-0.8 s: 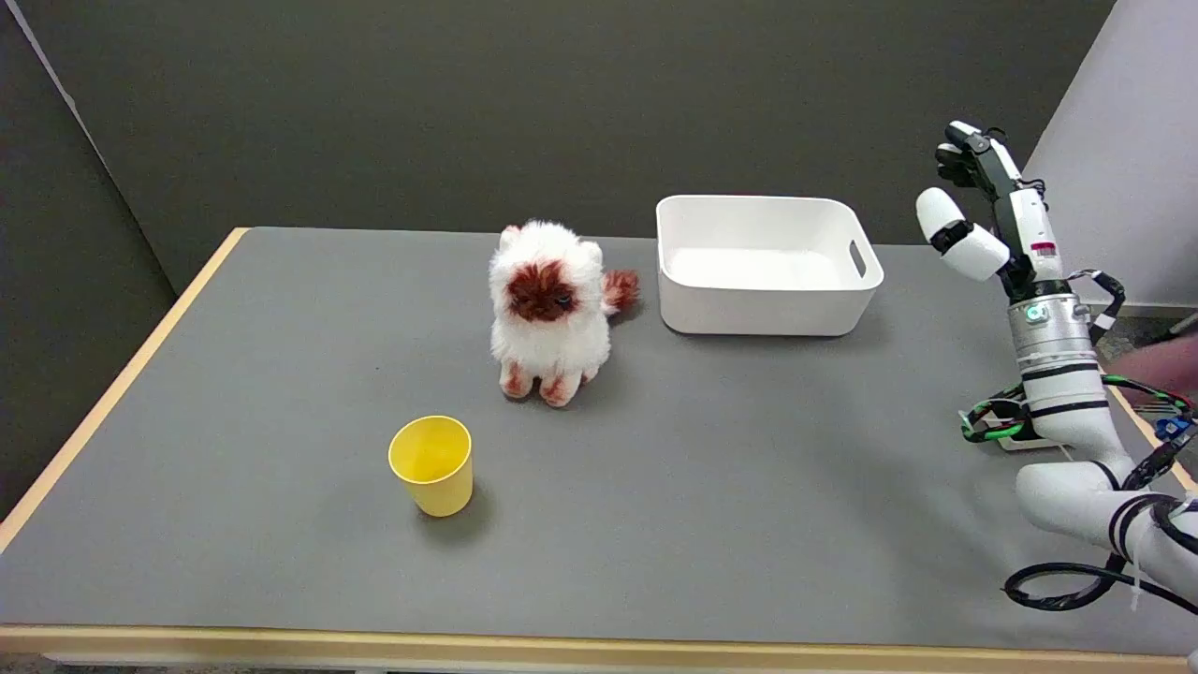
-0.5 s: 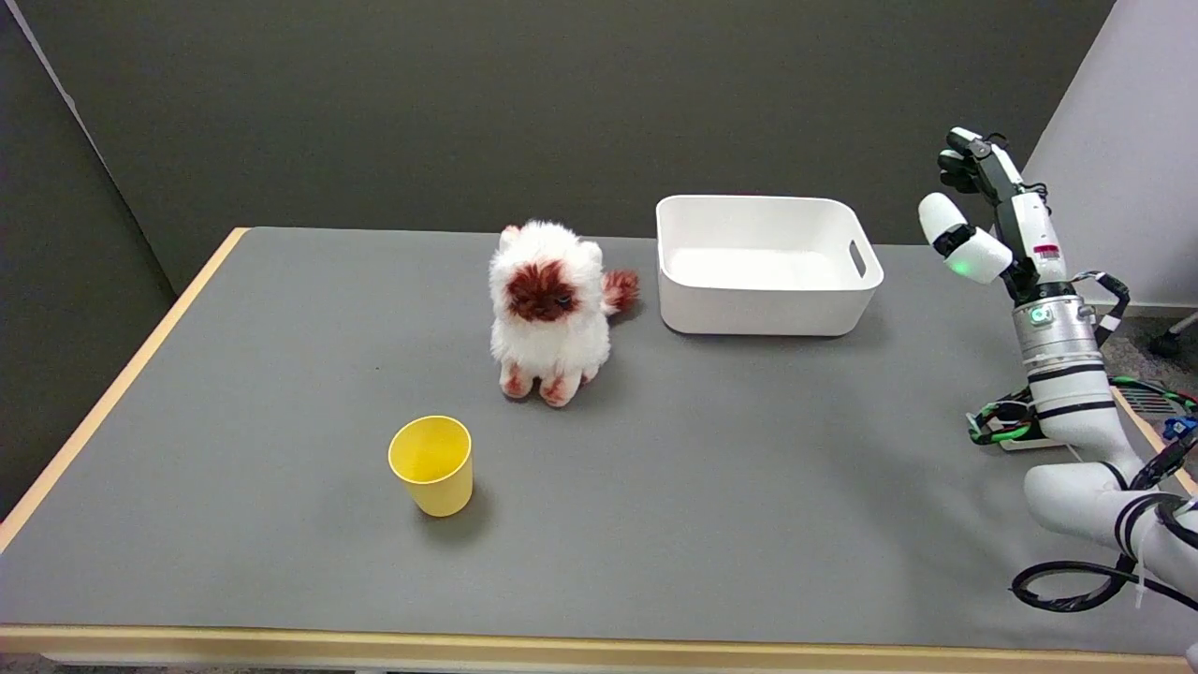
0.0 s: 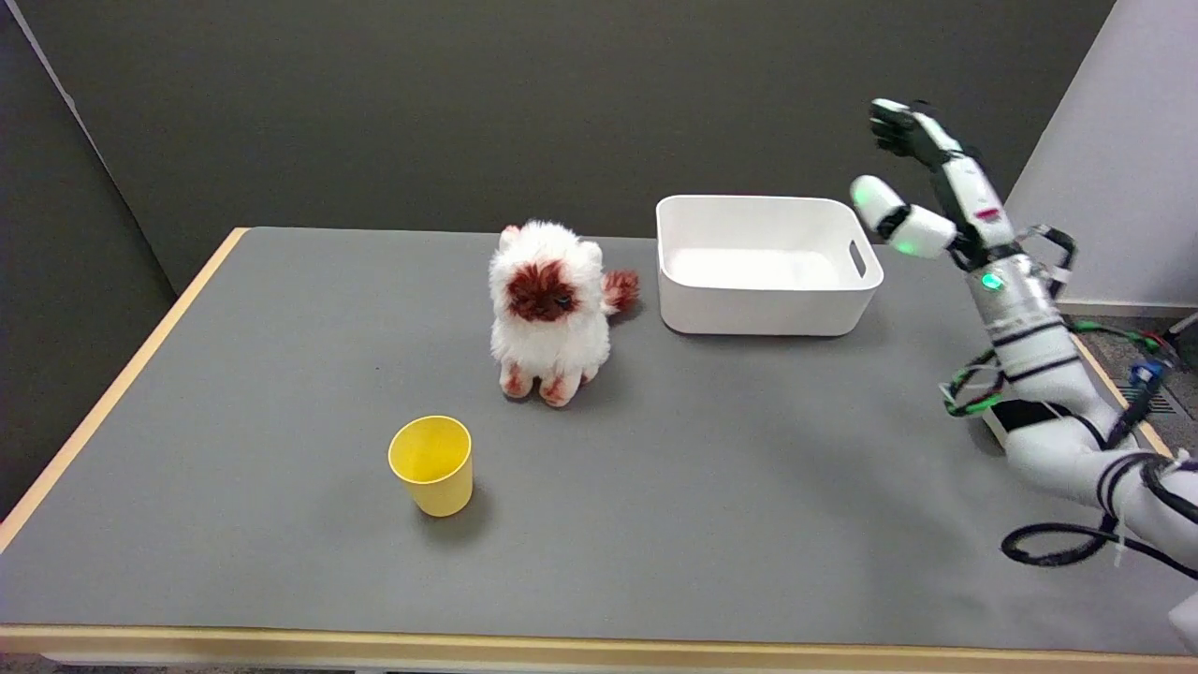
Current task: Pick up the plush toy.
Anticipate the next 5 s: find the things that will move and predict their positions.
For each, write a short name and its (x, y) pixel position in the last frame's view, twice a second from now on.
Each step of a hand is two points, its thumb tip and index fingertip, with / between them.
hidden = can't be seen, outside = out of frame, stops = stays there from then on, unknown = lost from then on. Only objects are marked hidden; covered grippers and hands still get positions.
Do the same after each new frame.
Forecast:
five-fingered robot hand: (859, 183)/(876, 103) (710, 208)/(713, 125) (561, 232)/(550, 147) (476, 266)/(460, 186) (455, 287)/(440, 212) (470, 295)/(464, 252) (489, 308)/(496, 280) (498, 312)/(494, 278) (509, 305)/(493, 257) (524, 295)/(503, 226) (539, 285)/(513, 195)

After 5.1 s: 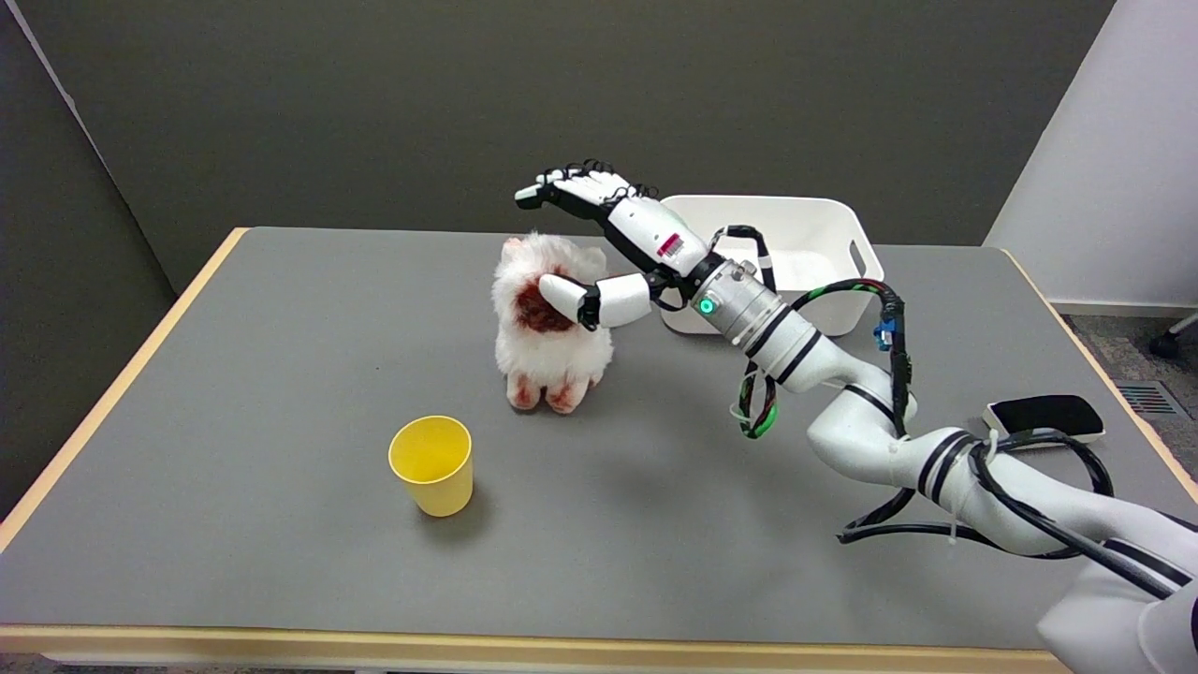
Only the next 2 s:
five-fingered robot hand: (543, 281)/(518, 197) (553, 291)/(536, 223) (548, 297)/(530, 231) (543, 320)/(545, 249) (544, 335)/(558, 261)

